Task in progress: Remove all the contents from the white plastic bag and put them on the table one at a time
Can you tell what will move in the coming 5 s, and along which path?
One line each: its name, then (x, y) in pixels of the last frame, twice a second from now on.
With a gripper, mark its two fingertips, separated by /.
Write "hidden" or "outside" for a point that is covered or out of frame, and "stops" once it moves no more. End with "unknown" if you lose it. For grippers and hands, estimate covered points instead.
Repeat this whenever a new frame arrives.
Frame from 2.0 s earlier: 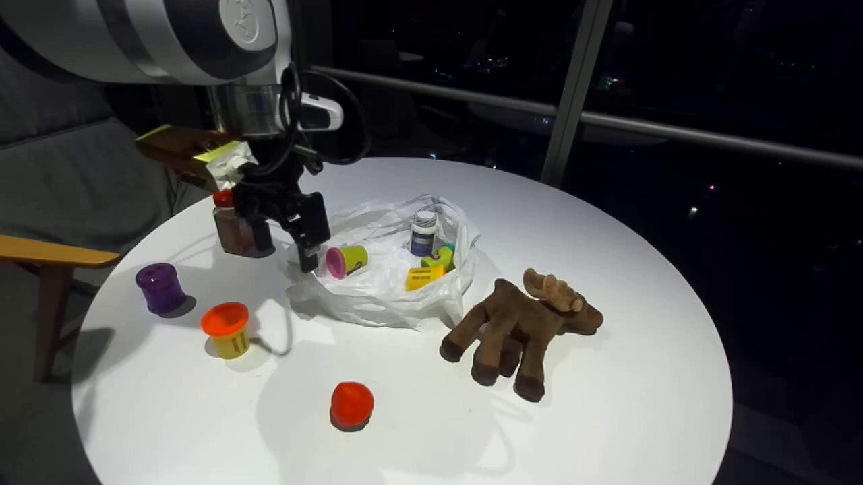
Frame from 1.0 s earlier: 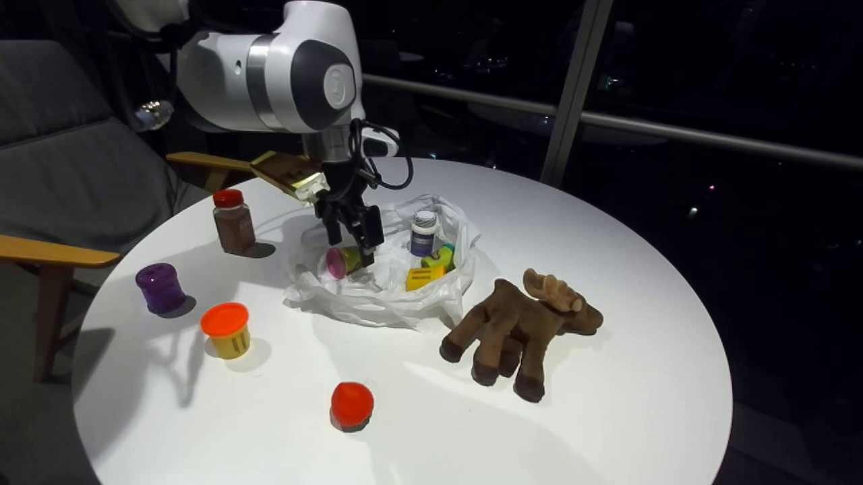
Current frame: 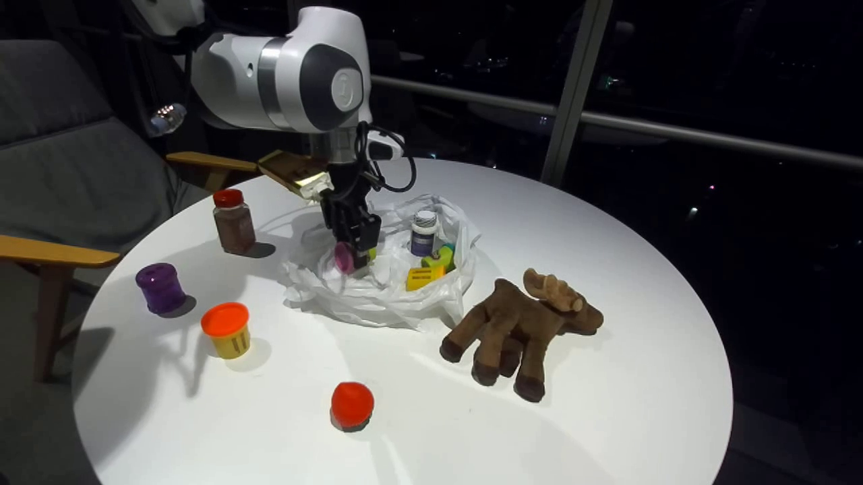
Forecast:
green tub with pink lid: (355, 256) (368, 246) (325, 288) (283, 347) (283, 370) stops
gripper: (360, 266)/(345, 256) (382, 249)/(366, 238) (335, 304)/(315, 290) (288, 369)/(267, 355) (334, 353)/(298, 331) (368, 267)/(340, 239) (350, 276)/(348, 246) (375, 287)/(384, 257) (405, 285)/(415, 255) (410, 291)/(421, 263) (420, 295)/(425, 281)

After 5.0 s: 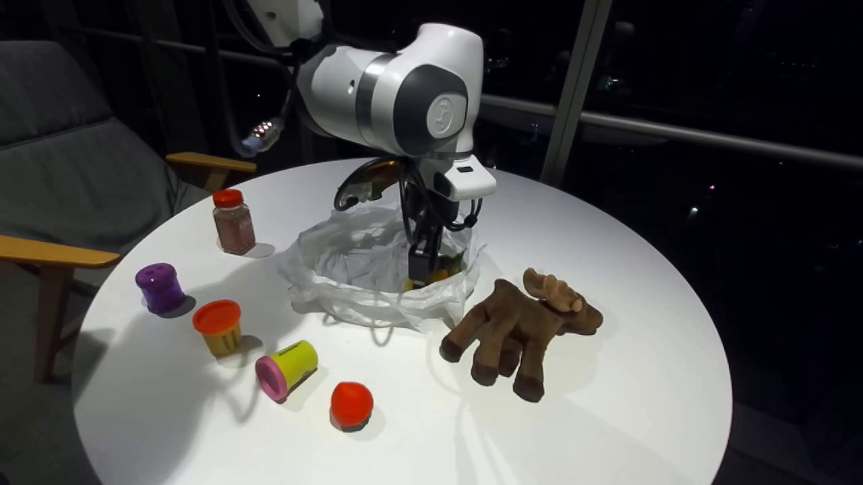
yellow tub with orange lid: (426, 282) (428, 277) (417, 251) (386, 272) (374, 329) (399, 397) (420, 403) (424, 401) (425, 401) (423, 395) (423, 395)
red toy strawberry: (352, 404) (352, 404) (352, 404) (352, 404) (345, 424) (336, 451) hidden hidden hidden hidden hidden
gripper: (420, 295)/(425, 281) (416, 303)/(422, 285) (406, 267)/(410, 254) (381, 264)/(379, 251) (364, 351)/(357, 336) (395, 451)/(386, 432) (427, 423)/(414, 393) (431, 337)/(414, 303) (408, 257)/(398, 227) (415, 274)/(413, 241) (398, 269)/(404, 237)

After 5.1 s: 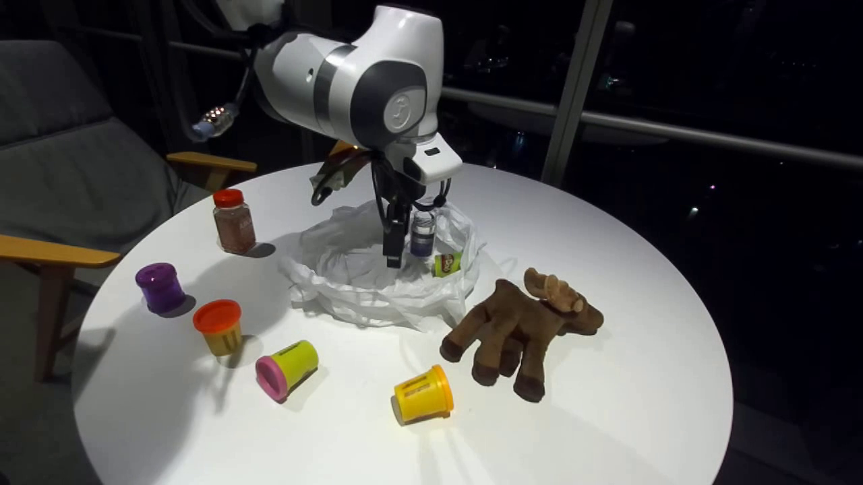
gripper: (394, 266)/(400, 234) (389, 259)/(398, 228) (399, 236)/(404, 207) (409, 229)/(412, 201) (418, 233)/(421, 209) (436, 236)/(437, 220) (463, 238)/(463, 236) (463, 239)/(460, 224) (433, 228)/(425, 204) (427, 234)/(420, 214) (427, 229)/(422, 218)

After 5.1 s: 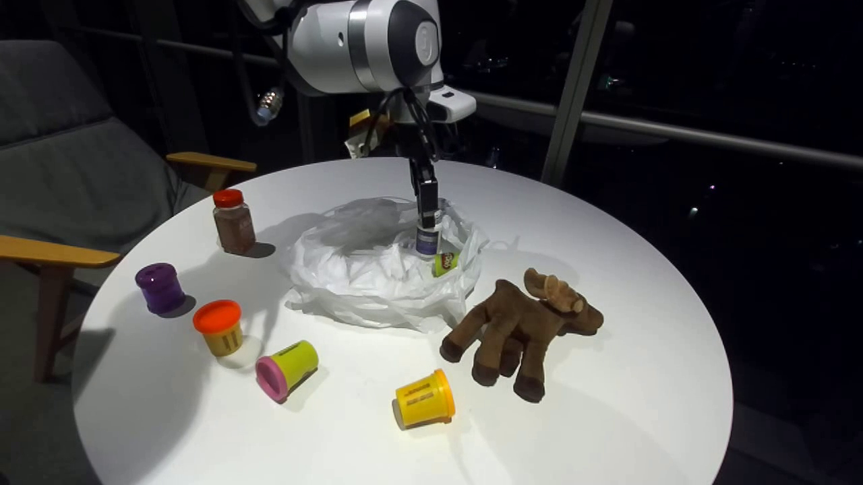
white bottle with blue label: (427, 232) (424, 225) (386, 278) (353, 364) (344, 389) (332, 385) stops
gripper: (429, 227)/(425, 216) (434, 209)/(428, 200) (389, 247)/(382, 235) (353, 359)/(346, 334) (332, 388)/(323, 361) (341, 373)/(320, 332) (366, 283)/(344, 248) (380, 268)/(366, 235) (410, 275)/(400, 244) (447, 272)/(438, 243) (448, 279)/(443, 263)

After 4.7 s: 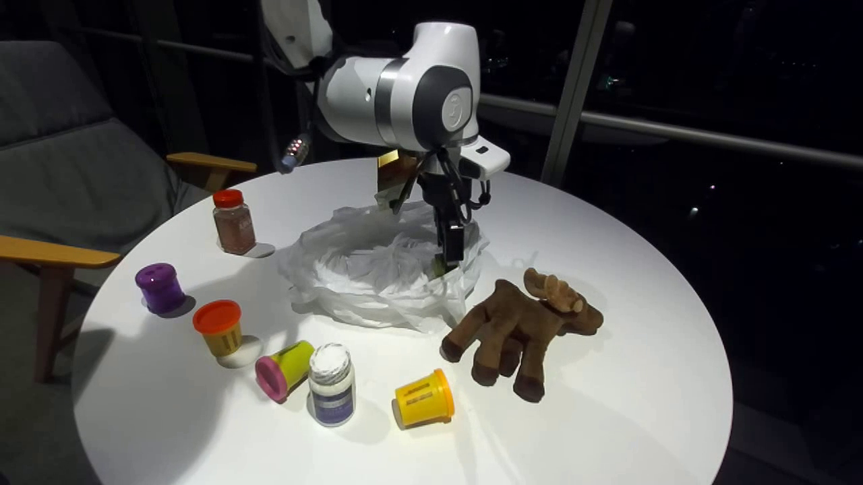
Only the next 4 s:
yellow tub with orange lid: (425, 400) (425, 400) (425, 400) (425, 400) (425, 400) (425, 400) (425, 400) (431, 388) (440, 372)
green tub with teal lid: (446, 264) (447, 264) (440, 234) (392, 249) (373, 314) (386, 380) (417, 419) (450, 417) (482, 402)
gripper: (451, 274)/(443, 247) (449, 276)/(445, 263) (443, 245)/(438, 233) (388, 260)/(379, 249) (357, 341)/(350, 321) (385, 417)/(380, 387) (403, 451)/(396, 420) (469, 457)/(460, 427) (490, 425)/(480, 389)

